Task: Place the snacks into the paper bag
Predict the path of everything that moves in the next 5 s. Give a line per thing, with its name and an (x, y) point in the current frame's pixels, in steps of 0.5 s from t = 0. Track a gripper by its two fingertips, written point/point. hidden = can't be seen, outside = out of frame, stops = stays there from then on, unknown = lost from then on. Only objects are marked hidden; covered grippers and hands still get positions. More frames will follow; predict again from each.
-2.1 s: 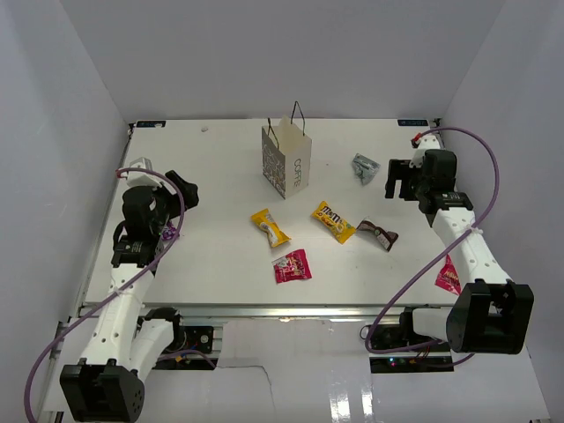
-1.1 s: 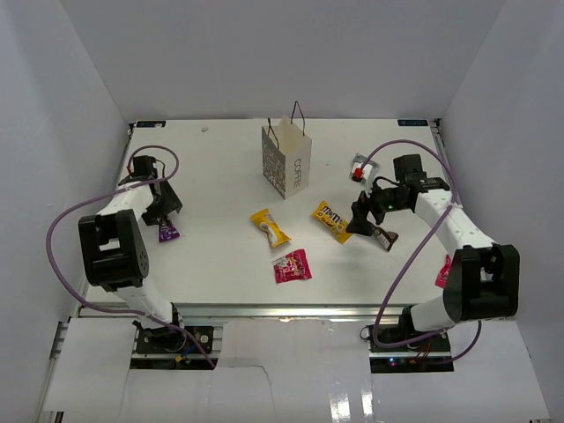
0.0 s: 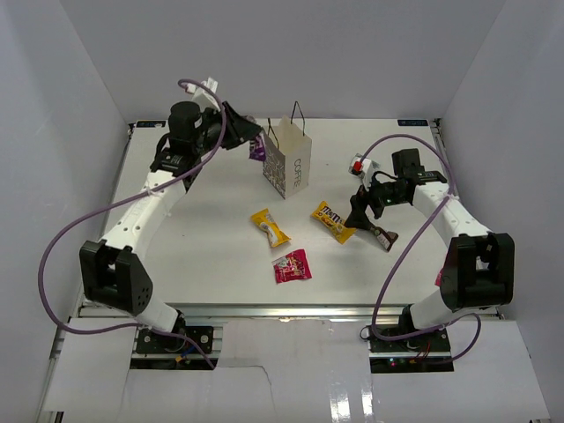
purple candy packet: (256, 141) (290, 111) (281, 130) hidden hidden hidden hidden hidden hidden hidden hidden
brown snack bar: (378, 234) (378, 234) (378, 234) (378, 234) (367, 208) (357, 181) (311, 127) (286, 110) hidden hidden hidden
yellow and white snack bar: (271, 228) (271, 228) (271, 228) (271, 228) (271, 228) (271, 228) (271, 228) (271, 228) (271, 228) (273, 225) (279, 189)
robot's left gripper: (255, 128)/(260, 127) (293, 95)/(298, 94) (285, 110)/(296, 108) (285, 96)/(303, 94) (239, 124)/(266, 127) (232, 203)/(254, 194) (242, 223)/(260, 208) (247, 238)/(264, 221) (252, 235)/(269, 218) (267, 227)/(277, 220) (273, 191)/(277, 189)
robot's right gripper: (345, 224)/(354, 205) (348, 223)/(358, 203) (350, 210)/(366, 194) (365, 234)/(375, 213) (373, 238)/(378, 229) (360, 195)/(362, 192) (302, 117)/(303, 115) (286, 106)/(291, 102) (282, 118)/(294, 106) (311, 143)/(323, 124) (356, 189)/(368, 176)

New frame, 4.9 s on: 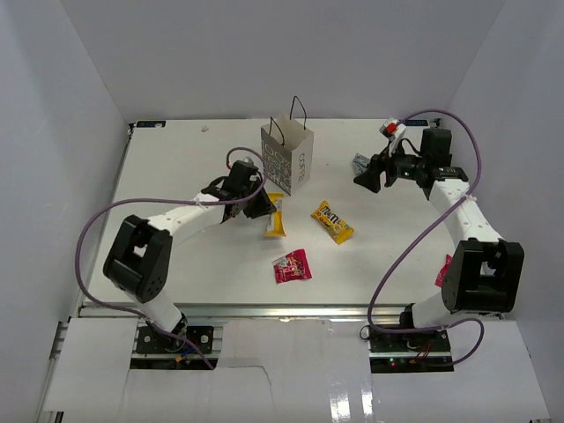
yellow and white snack bar: (275, 215) (291, 104) (281, 121) hidden hidden hidden hidden hidden hidden hidden hidden
pink-red snack packet: (454, 276) (454, 276) (454, 276) (454, 276) (454, 276) (454, 276) (454, 276) (456, 275) (446, 267) (392, 223) (362, 173)
robot's left gripper: (270, 210)/(275, 208) (290, 92)/(295, 91) (274, 101)/(284, 100) (271, 96)/(294, 97) (218, 136)/(245, 138) (227, 188)/(250, 184) (228, 197)/(250, 192) (227, 197)/(247, 192) (228, 200)/(248, 194) (228, 203)/(247, 197) (235, 206)/(254, 200)
robot's right gripper: (353, 179)/(366, 166) (355, 203)/(368, 190) (355, 207)/(368, 194) (370, 190)/(388, 184) (419, 242)/(451, 239) (433, 264)/(466, 268) (435, 271)/(463, 278) (450, 277)/(460, 279) (436, 267)/(445, 267) (383, 223)/(386, 221) (345, 143)/(347, 138)

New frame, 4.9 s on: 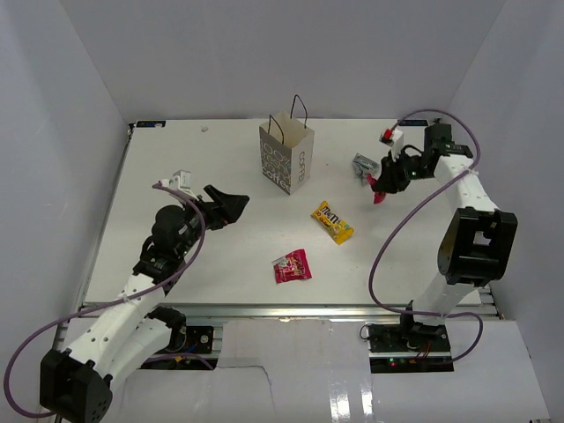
pink-red snack packet: (378, 187) (321, 138) (285, 109) hidden hidden hidden hidden hidden hidden hidden hidden
red snack packet with silver corner: (292, 266) (292, 266) (292, 266) (292, 266) (292, 266) (292, 265) (289, 269) (287, 276) (286, 278) (286, 275) (295, 229)
robot's left gripper: (228, 202)/(247, 196) (240, 214)/(258, 209) (241, 222)/(259, 217) (260, 226)/(280, 228) (287, 242)/(303, 258) (294, 250)/(305, 267) (296, 254)/(296, 254) (287, 248)/(300, 264) (283, 260)/(294, 279) (282, 265)/(291, 278) (291, 243)/(295, 246)
robot's right gripper: (372, 188)/(374, 185) (287, 103)/(288, 97) (282, 112)/(284, 107) (283, 119)/(290, 102) (339, 187)/(345, 165) (358, 228)/(368, 212) stops

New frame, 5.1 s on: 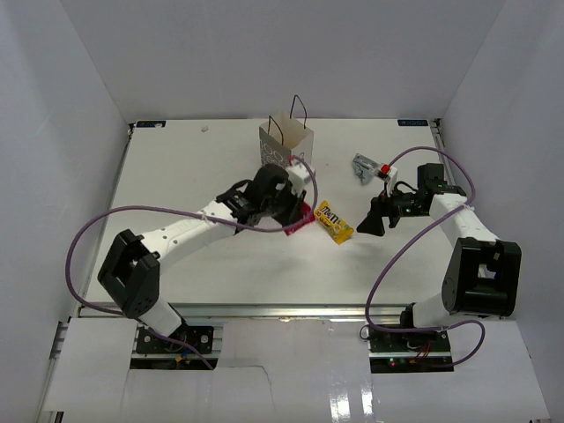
red snack packet with silver corner: (297, 219) (299, 89) (291, 114) (290, 146) stops
yellow M&M's packet: (332, 222) (332, 222) (332, 222) (332, 222) (334, 224) (334, 221) (323, 171) (294, 110) (288, 118) (282, 141) (282, 143)
robot's left gripper: (296, 211)/(300, 215) (296, 80)/(301, 81) (288, 107)/(295, 109) (280, 99)/(298, 105) (228, 108)/(257, 115) (217, 197)/(241, 197) (229, 228)/(249, 223) stops
robot's right gripper: (357, 229)/(367, 215) (356, 229)/(366, 215) (356, 228)/(366, 214) (336, 221)/(352, 205) (322, 219)/(340, 207) (327, 220)/(330, 218) (313, 165)/(316, 161) (288, 101)/(292, 97) (281, 98)/(293, 89) (276, 115)/(296, 93) (338, 129)/(360, 115)

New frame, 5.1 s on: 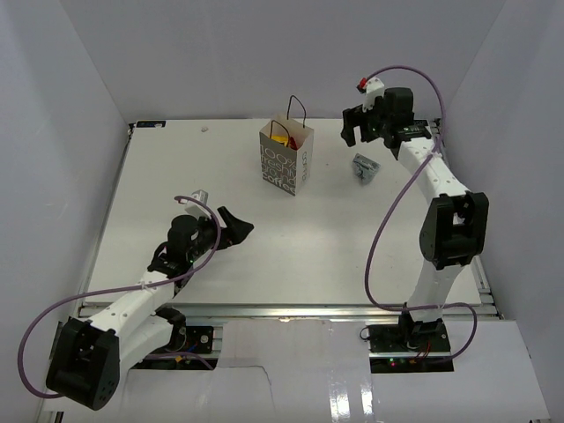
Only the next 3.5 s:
silver-blue snack packet: (365, 168) (365, 168) (363, 165) (348, 148) (311, 128) (294, 132) (294, 133) hidden
robot's right gripper: (343, 134)/(367, 124) (355, 162)/(379, 158) (360, 169)/(365, 168) (342, 140)/(345, 138) (299, 125)/(299, 121) (286, 123)/(286, 120) (285, 128)/(286, 123) (300, 127)/(309, 114)

